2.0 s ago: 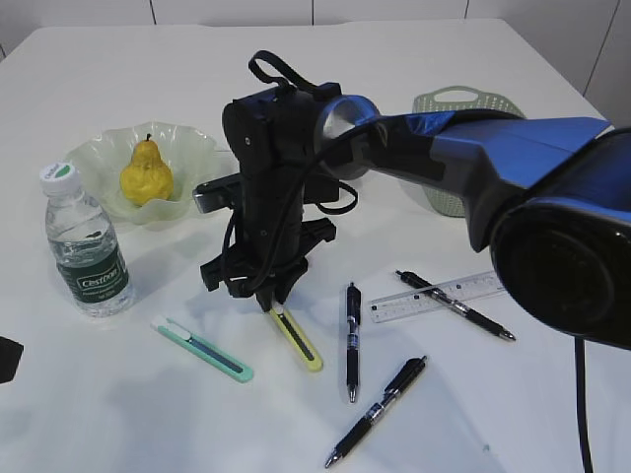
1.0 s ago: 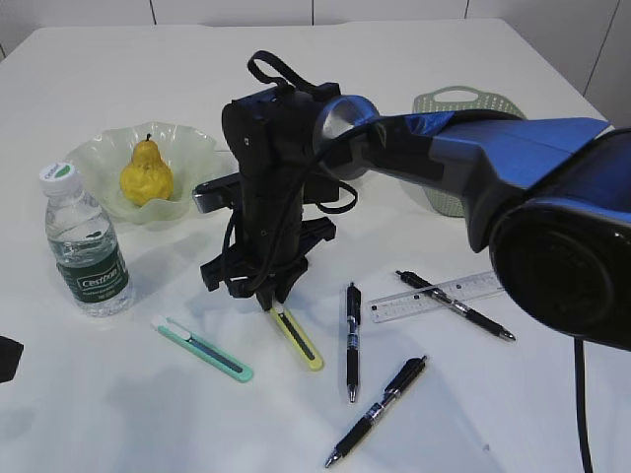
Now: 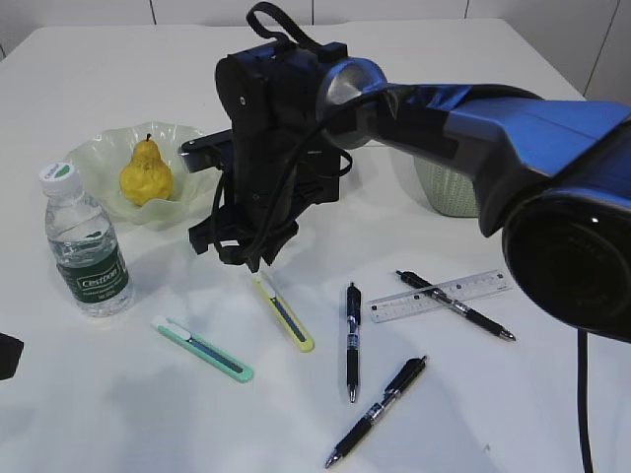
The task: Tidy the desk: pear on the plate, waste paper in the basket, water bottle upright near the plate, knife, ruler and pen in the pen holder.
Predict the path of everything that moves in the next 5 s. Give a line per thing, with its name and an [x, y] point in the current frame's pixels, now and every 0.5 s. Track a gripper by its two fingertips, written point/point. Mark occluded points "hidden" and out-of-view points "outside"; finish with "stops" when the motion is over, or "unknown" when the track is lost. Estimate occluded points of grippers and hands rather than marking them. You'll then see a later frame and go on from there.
yellow utility knife: [282, 311] [282, 311] [282, 311] [282, 311] [282, 311] [279, 306] [276, 260] [292, 202] [309, 151] [332, 114] [359, 87]
robot's right gripper: [251, 265]/[264, 260] [244, 269]/[268, 258] [249, 289]/[274, 277] [250, 300]/[275, 288] [254, 309]/[277, 297] [259, 305]/[271, 300] [255, 255]/[267, 250] [272, 190]/[284, 184] [289, 144]/[302, 137] [322, 93]/[336, 87] [345, 72]/[359, 67]

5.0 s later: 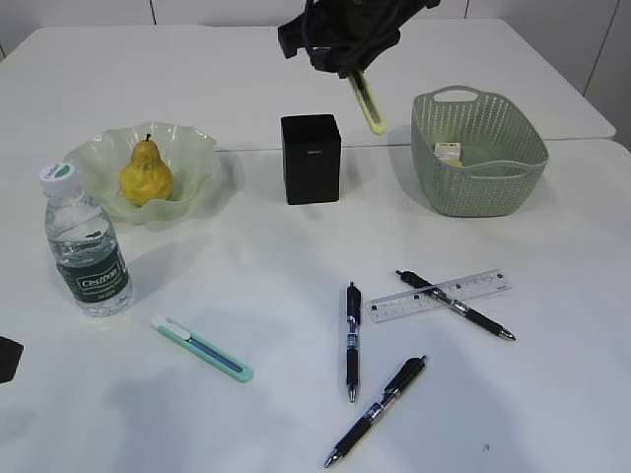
yellow utility knife: [359, 87] [345, 53] [332, 55] [320, 56] [336, 30] [316, 58] [310, 75] [300, 89] [304, 112] [310, 134] [309, 144]
robot's left gripper: outside/[9, 367] outside/[10, 361] outside/[11, 354] outside/[12, 344] outside/[14, 335] outside/[15, 322] outside/[17, 303] outside/[17, 288] stops
robot's right gripper: [345, 72]/[359, 67] [330, 32]/[344, 28] [305, 39]/[317, 35] [310, 34]/[322, 30] [323, 6]/[335, 3] [305, 40]/[316, 37] [303, 64]/[314, 61] [292, 70]/[302, 67] [300, 100]/[310, 97] [309, 121]/[319, 118] [307, 126]/[324, 121]

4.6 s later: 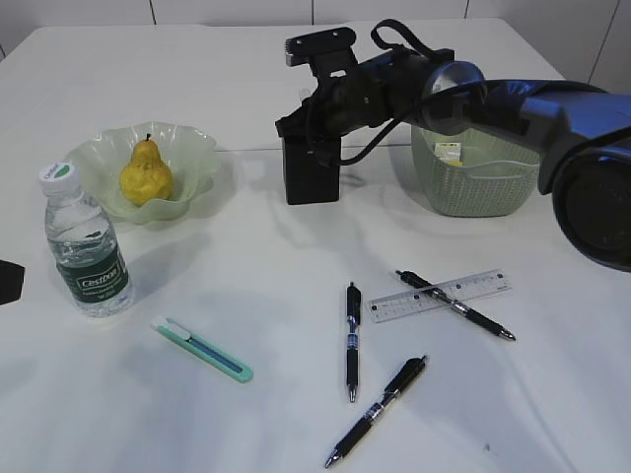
yellow utility knife: [311, 137] [309, 146] [308, 155] stops
robot's left gripper: outside/[15, 286] outside/[15, 286] outside/[15, 286] outside/[16, 286] outside/[29, 265] outside/[37, 251] [2, 262]/[38, 254] [12, 308]/[50, 308] outside outside outside
robot's right gripper: [310, 124]/[320, 121] [307, 123]/[325, 118] [312, 81]/[331, 76] [344, 104]/[365, 98] [369, 63]/[391, 55] [385, 5]/outside [410, 84]/[434, 73] [438, 117]/[463, 106] [444, 109]/[470, 98] [441, 110]/[466, 99] [439, 111]/[464, 100]

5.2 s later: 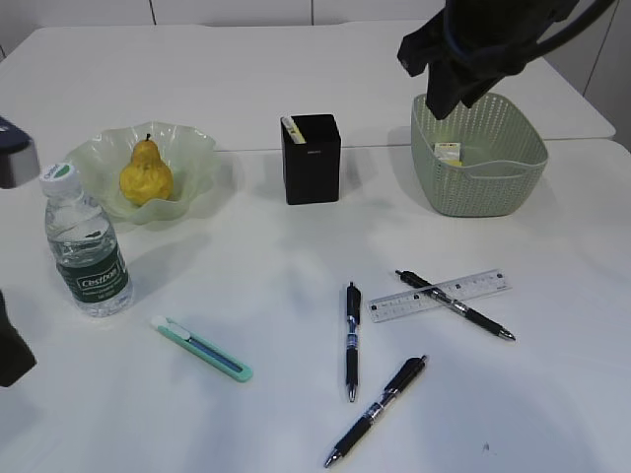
robot's left gripper: outside/[15, 374] [91, 311]/[116, 342] [122, 324]/[157, 343] [132, 295]/[176, 292] [164, 280]/[204, 257] [186, 332]/[224, 303] [177, 332]/[208, 299] [190, 350]/[219, 319] [191, 354]/[217, 326] [192, 362]/[216, 337] [190, 362]/[215, 337]
robot's right gripper: [438, 111]/[463, 100] [437, 111]/[462, 101] [436, 112]/[461, 101] [432, 113]/[457, 103] [425, 114]/[451, 105] [422, 114]/[448, 106] stops

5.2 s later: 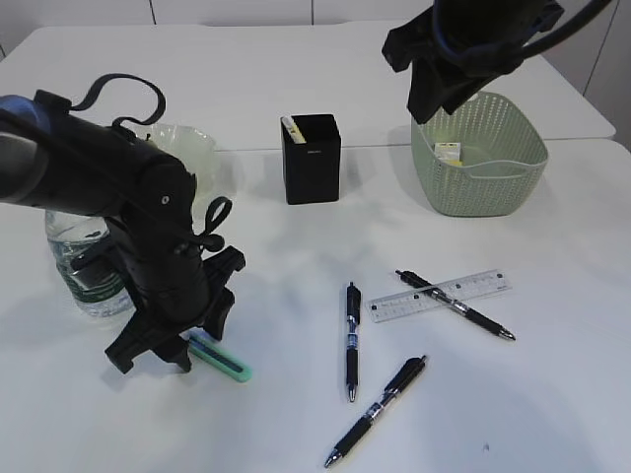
mint green utility knife: [202, 349] [202, 349] [205, 349] [212, 349] [209, 321] [220, 285] [217, 278] [204, 270] [217, 250] [247, 221] [282, 169]
robot's left gripper: [191, 363]/[215, 340] [196, 362]/[215, 343] [204, 355]/[212, 347] [212, 355]/[220, 346] [210, 323]/[218, 315] [218, 287]/[229, 282] [221, 276]/[232, 276] [204, 267]/[214, 272] [217, 250]/[226, 254] [250, 220]/[259, 224] [283, 172]/[292, 175]

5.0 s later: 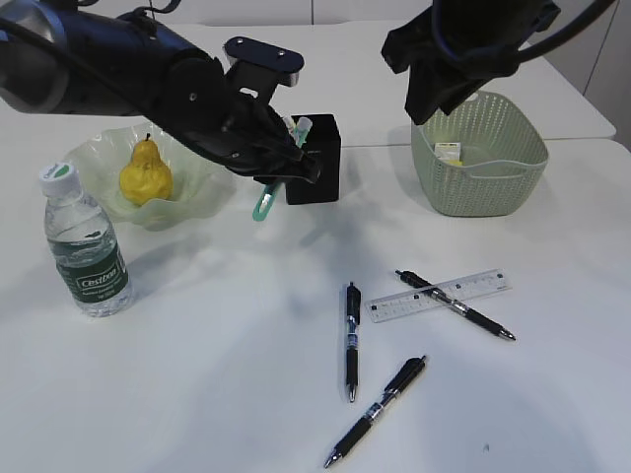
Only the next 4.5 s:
mint green utility knife: [282, 169] [282, 120] [281, 66] [299, 56] [305, 59] [308, 70] [311, 79] [312, 95] [302, 99] [299, 95]
robot's left gripper: [283, 172]/[292, 175] [262, 119]/[271, 121] [287, 70]/[296, 72] [304, 58]/[313, 60] [315, 68]/[324, 70] [315, 68]/[323, 70] [319, 78]/[326, 81] [320, 94]/[327, 97] [313, 94]/[321, 98] [307, 90]/[315, 93]

